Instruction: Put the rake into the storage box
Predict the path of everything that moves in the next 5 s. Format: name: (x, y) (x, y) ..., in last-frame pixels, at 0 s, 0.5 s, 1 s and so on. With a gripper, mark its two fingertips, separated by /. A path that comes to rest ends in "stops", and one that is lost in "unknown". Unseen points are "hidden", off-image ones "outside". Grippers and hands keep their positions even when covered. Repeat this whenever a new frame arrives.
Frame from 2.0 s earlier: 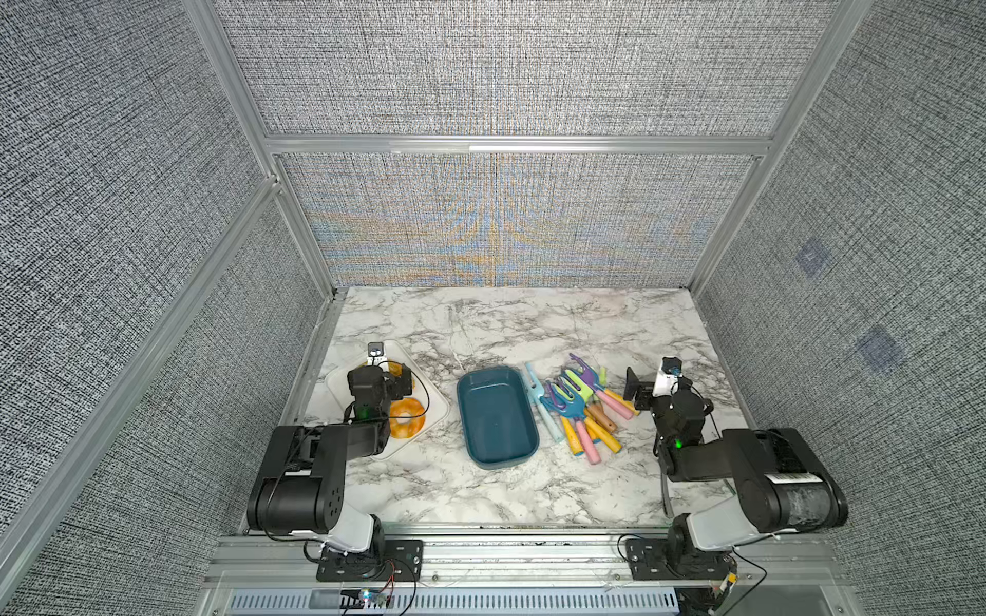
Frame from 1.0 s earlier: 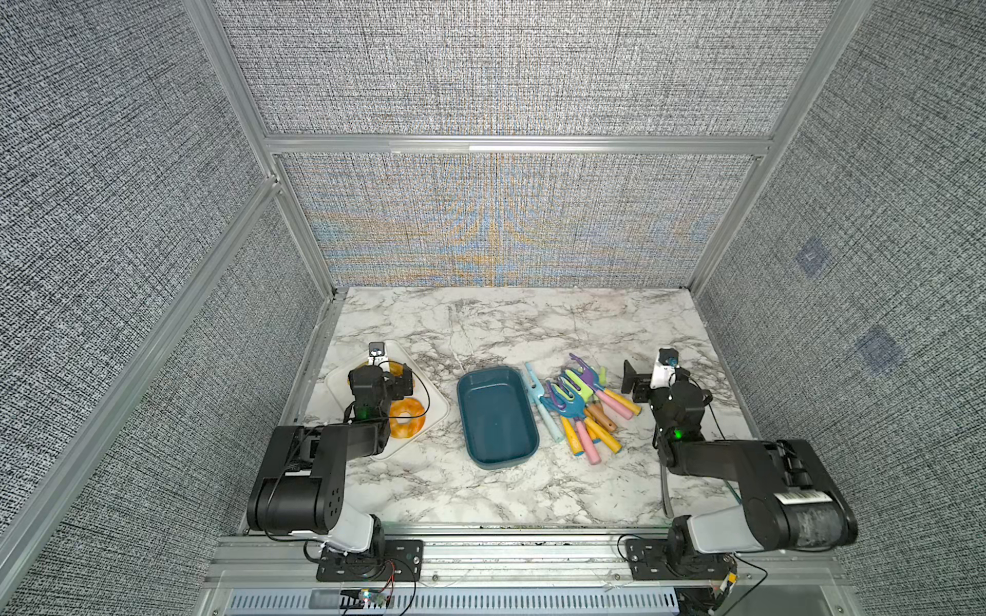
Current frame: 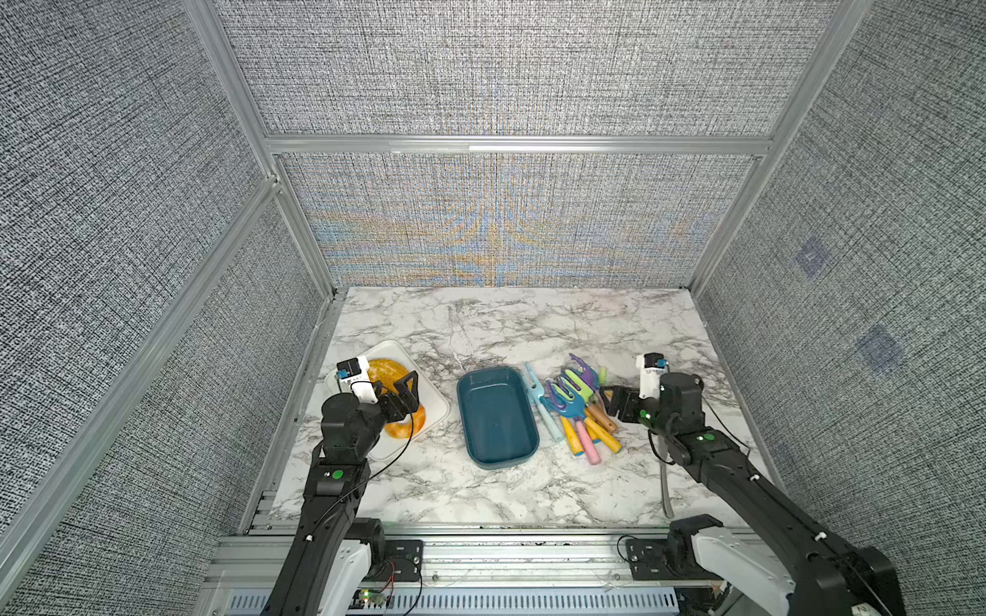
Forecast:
blue rake with yellow handle: (585, 419) (585, 419) (585, 416) (578, 411) (549, 396) (504, 409) (494, 423) stops
robot's left gripper: (381, 383)/(415, 374) (378, 401)/(408, 383) (379, 401)/(408, 383) (378, 400)/(407, 383) (377, 402)/(406, 384) (377, 403)/(405, 384) (378, 405)/(406, 385) (389, 403)/(415, 385) (412, 397)/(442, 386) (437, 392)/(472, 388) (436, 394)/(472, 391)
robot's right gripper: (597, 392)/(623, 395) (577, 423)/(600, 422) (584, 425)/(601, 424) (583, 417)/(589, 416) (545, 404)/(552, 403) (501, 420)/(507, 419) (487, 430)/(499, 428) (486, 427)/(500, 425) (499, 405)/(516, 402) (578, 396)/(600, 398) (580, 413)/(597, 414)

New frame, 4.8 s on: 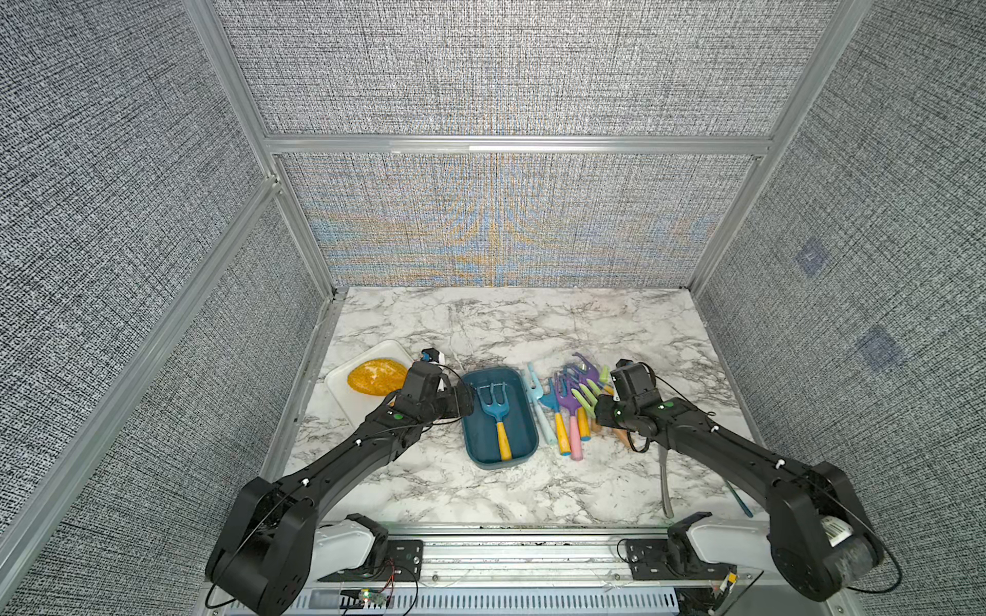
purple fork with pink handle: (572, 419) (570, 419) (569, 419) (569, 419) (563, 407) (535, 405) (510, 408) (507, 414) (508, 420) (508, 420) (494, 420)
robot's left gripper: (439, 395)/(474, 392) (432, 391)/(468, 388) (429, 391)/(466, 387) (428, 393)/(465, 389) (423, 393)/(460, 389) (413, 391)/(451, 385) (410, 391)/(449, 385) (408, 391)/(447, 385) (408, 392)/(447, 386) (421, 394)/(459, 390) (439, 398)/(474, 395)
robot's right gripper: (595, 409)/(614, 411) (565, 415)/(579, 415) (561, 419)/(575, 418) (563, 422)/(572, 421) (564, 405)/(570, 404) (528, 412)/(534, 411) (507, 412)/(512, 411) (507, 423)/(513, 421) (499, 417)/(515, 413) (525, 416)/(543, 411) (505, 439)/(521, 434)

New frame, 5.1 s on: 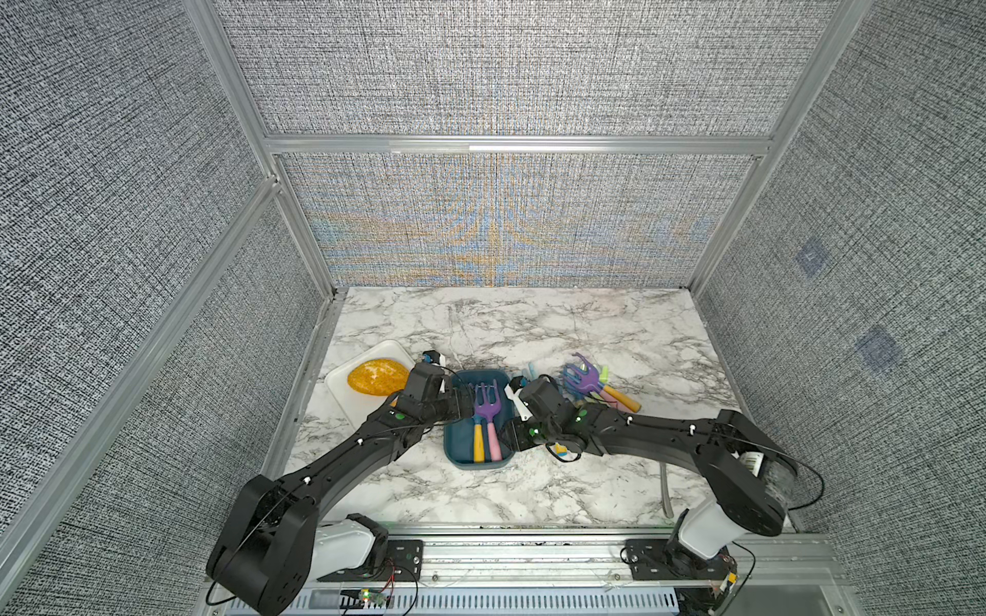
blue fork with yellow handle: (552, 416) (552, 416) (551, 416) (553, 413) (545, 403) (512, 406) (486, 412) (472, 420) stops
robot's left gripper: (438, 397)/(474, 394) (423, 390)/(461, 386) (417, 390)/(456, 386) (416, 391)/(456, 386) (416, 391)/(455, 387) (411, 390)/(451, 385) (408, 390)/(448, 385) (407, 391)/(447, 385) (409, 392)/(449, 387) (429, 393)/(466, 388) (488, 397)/(523, 396)
robot's right gripper: (498, 435)/(515, 431) (526, 412)/(544, 409) (546, 421)/(559, 419) (554, 421)/(562, 420) (551, 410)/(559, 409) (493, 417)/(500, 416) (474, 422)/(481, 423) (466, 425)/(473, 427) (460, 415)/(482, 421) (523, 381)/(555, 382) (586, 383)/(621, 387)

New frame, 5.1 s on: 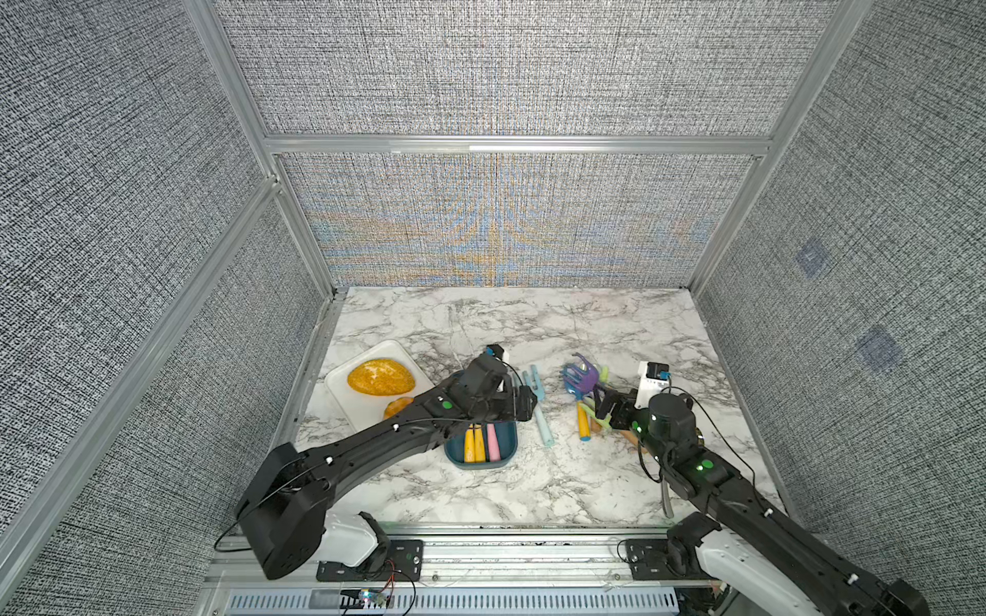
light blue fork: (535, 403) (535, 404) (539, 405) (542, 405) (537, 405) (518, 407) (502, 411) stops
robot's left gripper: (502, 399)/(536, 400) (530, 414)/(561, 419) (528, 414)/(551, 420) (539, 409)/(547, 412) (538, 406)/(546, 408) (508, 409)/(516, 411) (495, 412)/(503, 412) (494, 418)/(502, 417) (485, 409)/(517, 407) (442, 387)/(484, 390) (428, 391)/(470, 393)
robot's right gripper: (595, 386)/(630, 391) (616, 389)/(653, 399) (617, 388)/(654, 399) (616, 388)/(653, 400) (616, 389)/(653, 400) (613, 392)/(651, 403) (612, 393)/(650, 403) (611, 391)/(649, 402) (601, 392)/(638, 399) (596, 391)/(624, 395) (611, 421)/(634, 428)

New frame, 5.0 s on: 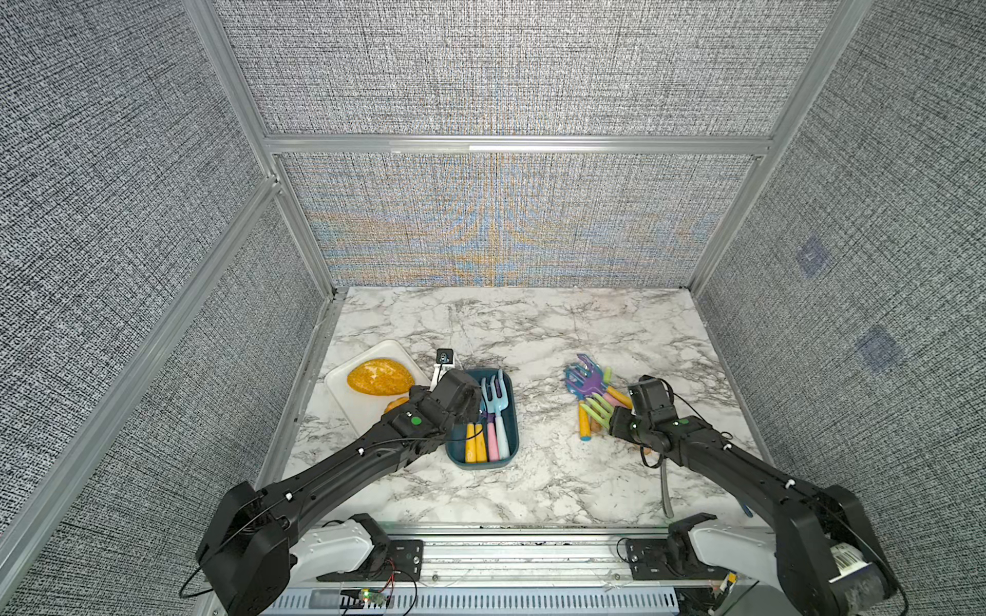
green fork with wooden handle: (615, 423) (605, 432) (584, 437) (585, 447) (585, 445) (573, 437) (517, 419) (478, 417) stops
robot's left gripper: (428, 391)/(470, 393) (430, 393)/(472, 395) (431, 393)/(472, 396) (430, 392)/(471, 395) (429, 392)/(470, 394) (425, 392)/(467, 393) (410, 393)/(453, 389) (399, 394)/(442, 387) (397, 395)/(440, 387) (409, 396)/(451, 391) (428, 395)/(468, 395)
robot's right gripper: (611, 421)/(634, 428) (600, 429)/(617, 434) (582, 432)/(604, 435) (580, 447)/(604, 448) (579, 452)/(594, 452) (571, 439)/(580, 440) (503, 421)/(511, 420) (471, 421)/(479, 421) (465, 416)/(482, 416) (492, 408)/(517, 408) (545, 405)/(567, 408)

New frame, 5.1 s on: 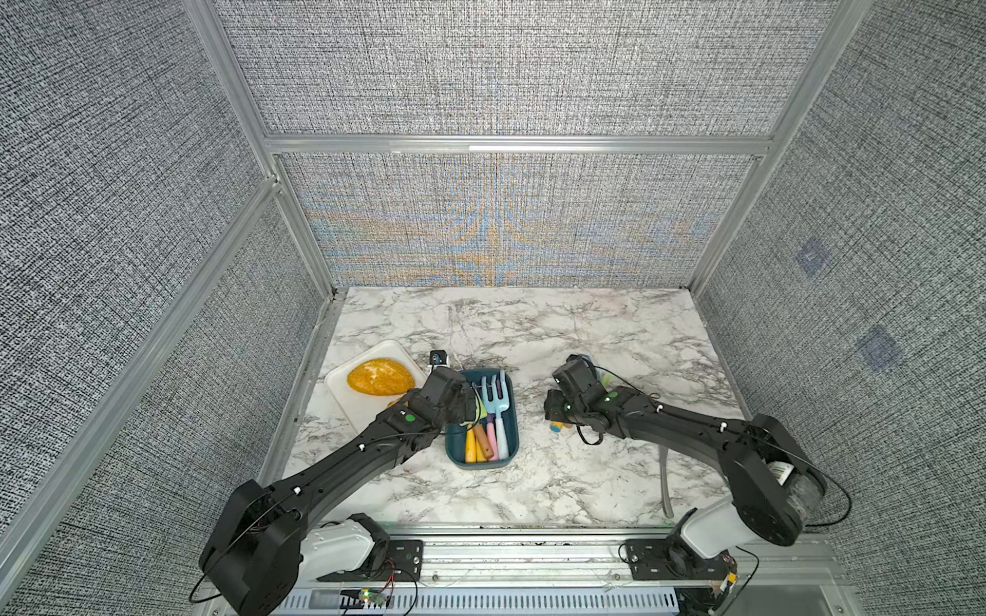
blue rake with yellow handle: (569, 397) (562, 396) (555, 396) (549, 394) (542, 392) (527, 394) (493, 410) (485, 416) stops
green rake with yellow handle: (609, 399) (607, 393) (602, 385) stops
robot's left gripper: (429, 395)/(469, 395) (430, 395)/(470, 395) (429, 395)/(470, 395) (428, 393)/(468, 394) (426, 393)/(467, 393) (424, 392)/(465, 392) (406, 391)/(449, 387) (404, 391)/(447, 386) (411, 392)/(453, 388) (431, 394)/(471, 395) (442, 395)/(481, 398)
robot's right gripper: (546, 404)/(567, 407) (546, 404)/(565, 406) (553, 402)/(557, 403) (557, 397)/(563, 399) (542, 400)/(545, 401) (523, 407)/(528, 407) (491, 423)/(498, 422) (479, 423)/(487, 423) (481, 413)/(501, 411) (540, 395)/(560, 397) (597, 406)/(617, 412)

